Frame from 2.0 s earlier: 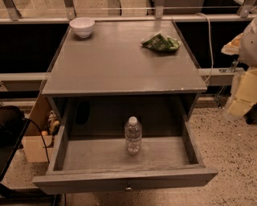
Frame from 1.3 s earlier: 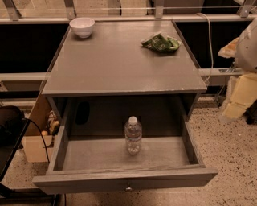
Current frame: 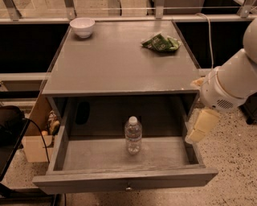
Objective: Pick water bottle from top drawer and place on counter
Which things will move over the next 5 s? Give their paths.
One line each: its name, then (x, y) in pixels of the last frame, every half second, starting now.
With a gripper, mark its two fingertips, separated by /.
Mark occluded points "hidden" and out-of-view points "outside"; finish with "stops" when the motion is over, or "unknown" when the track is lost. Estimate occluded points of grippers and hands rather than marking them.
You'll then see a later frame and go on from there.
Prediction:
white gripper with yellow fingers: (188, 141)/(191, 85) (184, 147)/(186, 91) (178, 152)/(179, 99) (171, 156)/(173, 105) (162, 157)/(167, 108) (157, 161)/(164, 112) (156, 162)/(164, 112) (154, 162)/(162, 114) (151, 161)/(159, 115) (146, 158)/(154, 114) (141, 154)/(147, 114)

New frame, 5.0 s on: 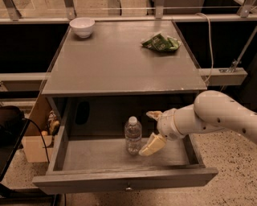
clear plastic water bottle: (133, 136) (133, 136) (133, 136) (133, 136) (133, 137) (131, 137) (130, 137) (129, 137) (129, 137) (132, 130) (137, 123)
white gripper with yellow fingers: (141, 154)/(147, 114) (135, 149)/(140, 117) (132, 150)/(137, 116) (129, 151)/(133, 117) (125, 152)/(130, 119) (122, 152)/(126, 120) (122, 148)/(126, 123) (122, 145)/(126, 124) (122, 145)/(126, 124) (124, 137)/(130, 115) (127, 130)/(134, 108)

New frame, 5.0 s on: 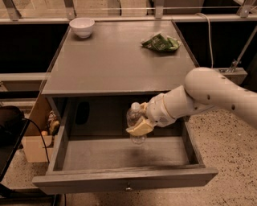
clear plastic water bottle: (137, 123) (140, 106) (140, 91) (141, 77) (142, 58) (141, 53) (141, 52) (142, 53) (144, 54) (147, 55) (149, 56)
white gripper with yellow fingers: (127, 130)/(134, 108) (129, 113)/(138, 89) (129, 99)/(138, 73) (130, 85)/(139, 59) (131, 64)/(141, 39) (130, 60)/(140, 36) (129, 58)/(139, 36) (129, 58)/(140, 37) (132, 59)/(142, 38) (134, 59)/(145, 39) (136, 60)/(146, 40)

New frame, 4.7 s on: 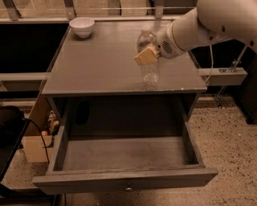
clear plastic water bottle: (148, 56) (150, 56) (152, 56) (154, 57) (155, 57) (155, 58) (156, 59) (156, 59) (156, 59) (151, 79) (133, 138)
white gripper with yellow fingers: (135, 60)/(145, 39) (136, 60)/(147, 41) (138, 59)/(149, 41) (141, 59)/(151, 41) (142, 59)/(152, 41) (142, 59)/(153, 42) (143, 60)/(153, 42) (143, 61)/(153, 43) (142, 61)/(153, 42) (140, 64)/(153, 40) (135, 69)/(151, 35)

